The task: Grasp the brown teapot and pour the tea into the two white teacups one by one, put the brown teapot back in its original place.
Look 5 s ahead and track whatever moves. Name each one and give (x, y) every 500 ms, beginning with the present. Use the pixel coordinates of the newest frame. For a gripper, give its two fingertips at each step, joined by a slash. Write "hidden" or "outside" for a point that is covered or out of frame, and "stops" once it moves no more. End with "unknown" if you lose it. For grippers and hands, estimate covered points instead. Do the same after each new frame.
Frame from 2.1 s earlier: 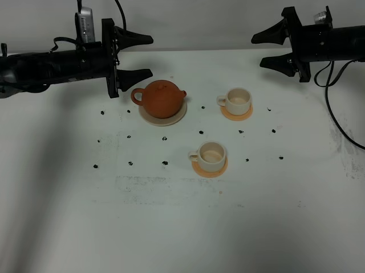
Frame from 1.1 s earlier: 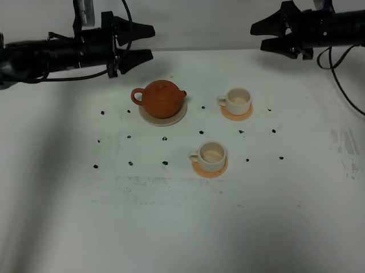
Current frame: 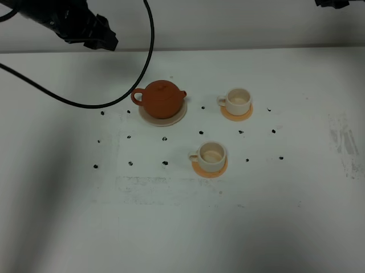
left gripper: (117, 41)/(114, 49) (92, 50)/(86, 65) (80, 71)/(75, 89) (82, 81)/(76, 97) (80, 79)/(75, 97) (80, 78)/(75, 96) (82, 77)/(77, 94) (85, 86)/(78, 101) (87, 103)/(77, 115) (96, 89)/(87, 97) (109, 79)/(102, 84)

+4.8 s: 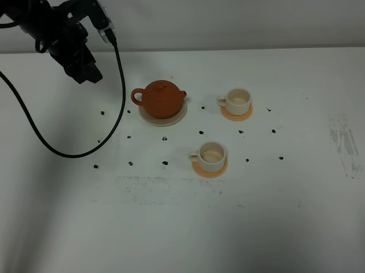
brown teapot: (161, 99) (161, 99) (161, 99) (161, 99) (161, 99) (160, 99) (163, 89) (169, 86) (163, 99) (167, 114) (184, 122)
left gripper: (102, 77)/(95, 82) (122, 84)/(115, 88) (131, 92)/(123, 96) (136, 98)/(130, 102) (140, 100)/(135, 104) (140, 98)/(137, 102) (142, 89)/(139, 93) (147, 85)/(143, 89) (140, 95)/(137, 99) (144, 105)/(141, 109) (161, 110)/(159, 114)

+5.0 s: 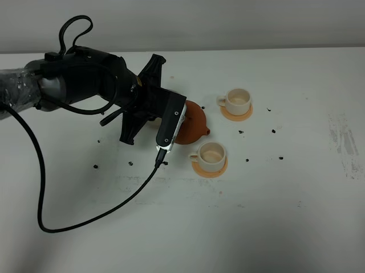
brown teapot: (184, 122) (185, 120) (186, 118) (188, 115) (190, 116) (195, 118) (197, 119) (197, 117) stops
left gripper: (161, 110)/(159, 114) (164, 107)/(161, 111) (167, 104)/(164, 108) (168, 101)/(166, 105) (172, 101)/(169, 104) (178, 101)/(174, 105) (181, 100)/(178, 103) (182, 98)/(179, 101) (183, 96)/(180, 99) (186, 96)/(182, 98) (187, 96)/(183, 98)

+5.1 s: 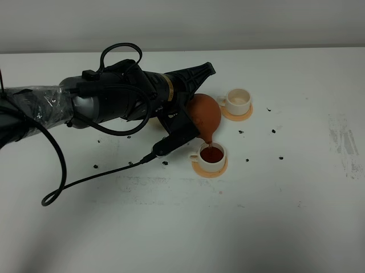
brown teapot: (199, 117) (199, 117) (197, 119) (188, 124) (181, 125) (175, 167) (177, 186) (178, 191) (180, 135) (188, 80) (197, 67)
left gripper: (187, 96)/(183, 98) (187, 96)/(183, 98) (183, 99)/(179, 102) (168, 108)/(165, 112) (155, 115)/(153, 119) (145, 160)/(145, 165) (150, 180)/(149, 184) (152, 186)/(152, 190) (153, 130)/(153, 135) (164, 76)/(164, 81) (176, 62)/(175, 66)

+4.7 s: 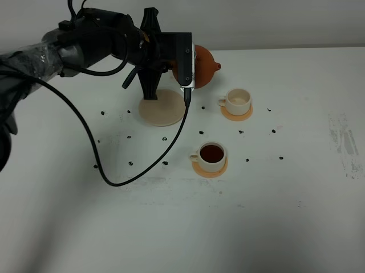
brown teapot: (193, 66) (200, 67) (207, 68) (213, 69) (214, 71) (215, 71) (215, 69) (216, 71) (218, 72) (220, 70) (222, 68)
left gripper: (171, 63)/(171, 67) (179, 62)/(178, 66) (187, 61)/(186, 65) (194, 60)/(192, 64) (195, 60)/(193, 64) (197, 59)/(195, 62) (198, 55)/(196, 59) (200, 56)/(198, 59) (203, 56)/(201, 59) (207, 53)/(204, 56) (209, 50)/(206, 52)

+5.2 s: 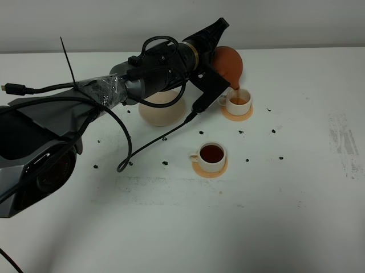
brown teapot: (224, 67) (225, 65) (225, 63) (226, 62) (228, 61) (229, 61) (229, 60) (229, 60) (229, 60) (226, 57) (218, 61)
left gripper: (211, 49)/(208, 51) (213, 47)/(209, 49) (215, 45)/(211, 47) (217, 43)/(213, 45) (219, 42)/(215, 44) (221, 42)/(217, 44) (221, 42)/(217, 43) (221, 42)/(217, 43) (221, 42)/(217, 43) (217, 38)/(213, 40) (202, 47)/(200, 50)

